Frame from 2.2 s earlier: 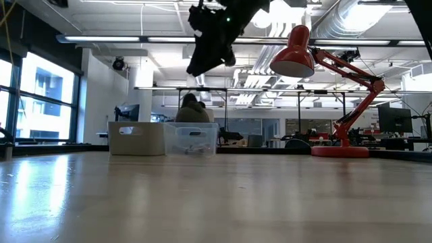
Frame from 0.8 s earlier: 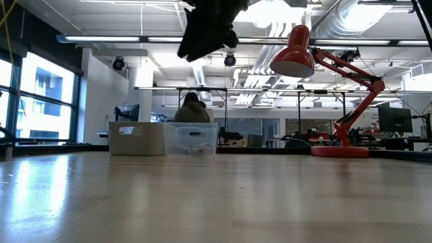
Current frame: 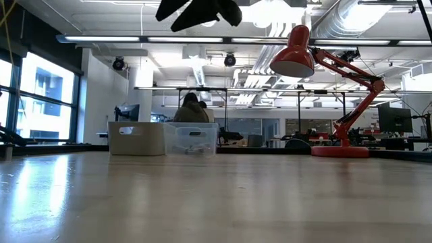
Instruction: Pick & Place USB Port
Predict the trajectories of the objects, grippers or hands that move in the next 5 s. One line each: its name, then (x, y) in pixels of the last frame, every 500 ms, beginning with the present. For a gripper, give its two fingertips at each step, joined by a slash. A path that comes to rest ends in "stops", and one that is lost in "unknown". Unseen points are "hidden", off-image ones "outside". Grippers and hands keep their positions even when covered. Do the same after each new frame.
robot's right gripper: (159, 19)/(172, 29) (134, 1)/(152, 16) outside/(134, 11) outside outside outside outside outside outside outside outside

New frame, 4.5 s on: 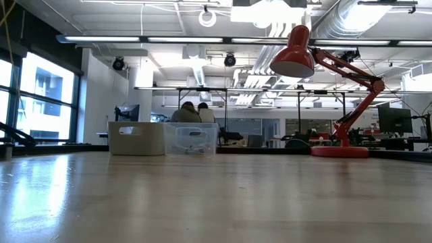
bundled black USB cable: hidden hidden hidden hidden hidden hidden hidden hidden hidden (66, 1) (105, 11)
robot's left gripper: outside outside outside outside outside outside outside outside outside outside (139, 0)/(139, 0)
robot's right gripper: outside outside outside outside outside outside outside outside outside outside (291, 26)/(267, 13)

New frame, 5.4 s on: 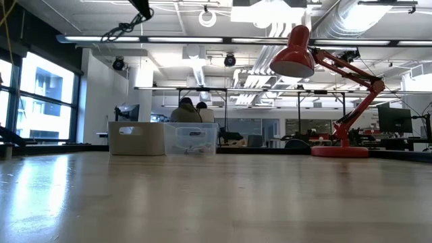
bundled black USB cable: (126, 26) (155, 65) (145, 91) (136, 112) (132, 119) (131, 133) (131, 140) stops
robot's left gripper: (146, 18)/(146, 18) (170, 54)/(170, 54) (158, 94)/(158, 94) (154, 103)/(154, 103) (148, 105)/(150, 105) (174, 85)/(176, 84) (187, 35)/(189, 34) outside outside (117, 13)/(117, 13) (109, 17)/(109, 17)
robot's right gripper: outside (246, 19)/(239, 14) (254, 25)/(248, 22) (253, 29)/(248, 26) (258, 30)/(251, 28) (270, 31)/(261, 29) outside outside outside outside outside

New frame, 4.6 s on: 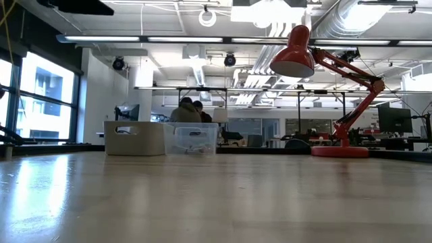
robot's left gripper: (115, 14)/(115, 14) (109, 20)/(109, 20) (117, 46)/(117, 46) (122, 58)/(122, 58) (120, 60)/(120, 60) (119, 67)/(119, 67) (119, 68)/(119, 68) (118, 70)/(118, 70) (117, 71)/(117, 71) (117, 74)/(117, 74) (115, 83)/(115, 83)
robot's right gripper: outside outside (365, 10)/(365, 10) (343, 30)/(343, 30) (331, 59)/(331, 59) (330, 75)/(330, 75) (336, 74)/(336, 74) (343, 64)/(343, 64) (348, 60)/(348, 60) (348, 64)/(348, 64) (345, 71)/(344, 71)

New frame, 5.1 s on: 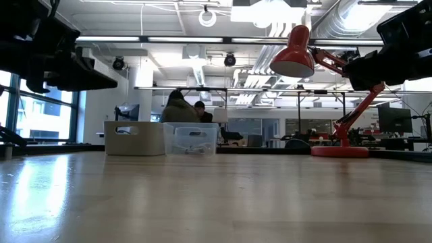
robot's left gripper: (114, 87)/(114, 87) (114, 88)/(114, 88) (114, 88)/(114, 88) (114, 88)/(114, 88) (114, 88)/(113, 88) (112, 63)/(112, 63) stops
robot's right gripper: (345, 71)/(344, 71) (345, 71)/(345, 71) (347, 48)/(347, 48) stops

